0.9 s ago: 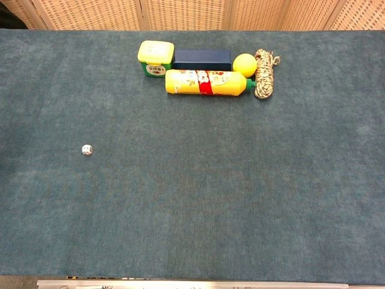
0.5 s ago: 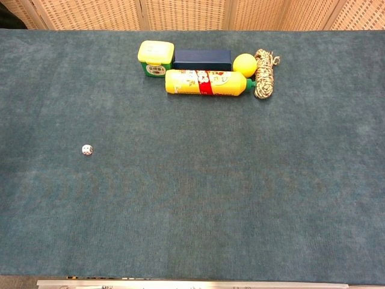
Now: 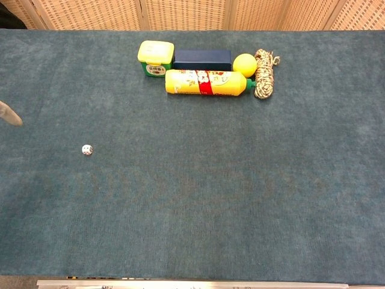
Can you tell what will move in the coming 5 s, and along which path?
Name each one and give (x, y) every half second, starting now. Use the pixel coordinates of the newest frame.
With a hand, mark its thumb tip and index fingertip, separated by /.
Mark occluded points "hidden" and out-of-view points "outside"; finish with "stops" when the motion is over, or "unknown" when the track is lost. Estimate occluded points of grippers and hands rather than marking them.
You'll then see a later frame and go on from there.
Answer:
small white die: (87, 150) (87, 150) (87, 150) (87, 150) (87, 150) (87, 150) (87, 150) (87, 149) (85, 145) (90, 141) (90, 141)
white robot hand: (0, 116)/(20, 123) (19, 142)/(56, 152) (59, 152)/(90, 159) (75, 153)/(102, 161) (74, 151)/(98, 158) (70, 147)/(93, 154) (67, 147)/(88, 154) (64, 148)/(85, 155) (61, 143)/(83, 150) (64, 135)/(85, 142) (64, 138)/(85, 145)

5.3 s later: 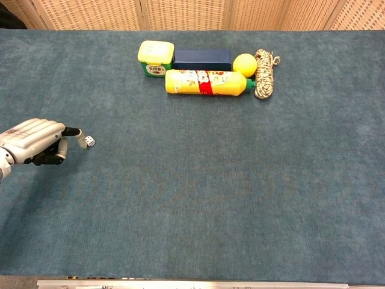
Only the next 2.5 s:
small white die: (90, 141) (91, 140) (93, 137) (96, 135) stops
white robot hand: (64, 140)/(84, 147) (67, 137)/(87, 145) (71, 133)/(91, 141) (72, 128)/(93, 134) (50, 111)/(71, 113) (0, 77)/(4, 77)

